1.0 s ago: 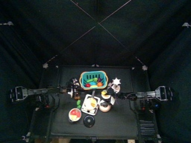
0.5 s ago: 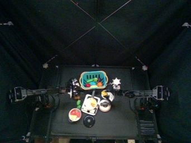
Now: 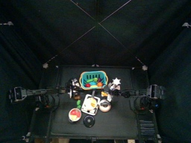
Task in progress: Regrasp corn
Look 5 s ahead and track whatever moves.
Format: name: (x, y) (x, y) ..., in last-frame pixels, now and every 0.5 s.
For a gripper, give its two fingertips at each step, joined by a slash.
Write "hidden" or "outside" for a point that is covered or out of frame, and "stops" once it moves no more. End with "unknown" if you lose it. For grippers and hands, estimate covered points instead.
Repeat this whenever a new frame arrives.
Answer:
yellow toy corn: (105, 94) (105, 94) (105, 94) (104, 95) (103, 95) (98, 94) (96, 93) (95, 93) stops
robot's left gripper: (82, 89)/(83, 94) (82, 89)/(82, 94) (82, 89)/(82, 94) (82, 89)/(82, 94) (82, 90)/(83, 95) (86, 92)/(86, 98) (91, 90)/(92, 94) (93, 92)/(94, 95) (94, 93)/(95, 95) (94, 93)/(95, 96) (94, 94)/(95, 96)
robot's right gripper: (102, 97)/(104, 92) (103, 97)/(105, 91) (103, 97)/(105, 92) (103, 98)/(105, 93) (103, 99)/(103, 94) (99, 97)/(98, 92) (96, 97)/(95, 91) stops

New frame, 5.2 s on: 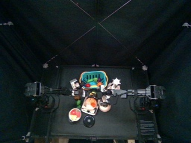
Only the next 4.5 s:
robot's right gripper: (95, 96)/(94, 91) (95, 96)/(94, 90) (95, 96)/(94, 90) (95, 96)/(94, 90) (95, 96)/(94, 90) (95, 97)/(94, 91) (95, 96)/(94, 91) (94, 97)/(94, 90) (99, 97)/(99, 89) (99, 98)/(100, 91)

